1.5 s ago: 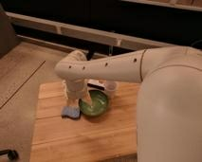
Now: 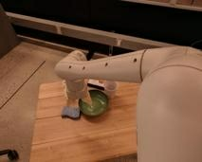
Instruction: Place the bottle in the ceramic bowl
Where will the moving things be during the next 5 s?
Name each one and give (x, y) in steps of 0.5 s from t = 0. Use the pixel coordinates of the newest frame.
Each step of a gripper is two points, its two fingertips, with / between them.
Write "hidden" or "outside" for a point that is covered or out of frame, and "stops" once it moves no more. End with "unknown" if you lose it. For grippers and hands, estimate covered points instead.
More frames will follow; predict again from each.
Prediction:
robot's right gripper: (70, 107)/(90, 104) (70, 107)/(90, 104) (69, 104)/(89, 102) (62, 87)/(79, 81) (61, 83)/(78, 75) (62, 77)/(77, 70) (61, 84)/(76, 77) (67, 88)/(80, 82) (61, 89)/(76, 84) (61, 90)/(75, 84) (62, 88)/(76, 82)

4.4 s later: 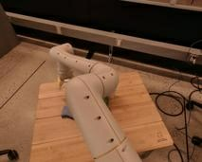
small clear plastic bottle: (68, 90) (68, 90) (68, 90) (68, 90) hidden hidden (67, 85) (70, 86) (78, 98) (90, 103) (97, 105)
robot's right gripper: (61, 90)/(75, 85) (62, 88)/(76, 82) (64, 90)/(77, 85) (60, 92)/(73, 86) (61, 97)/(75, 91) (65, 94)/(69, 93) (67, 87)/(68, 86) (71, 89)/(72, 88) (81, 101)/(82, 101) (92, 104)/(93, 104) (97, 105)/(99, 105)

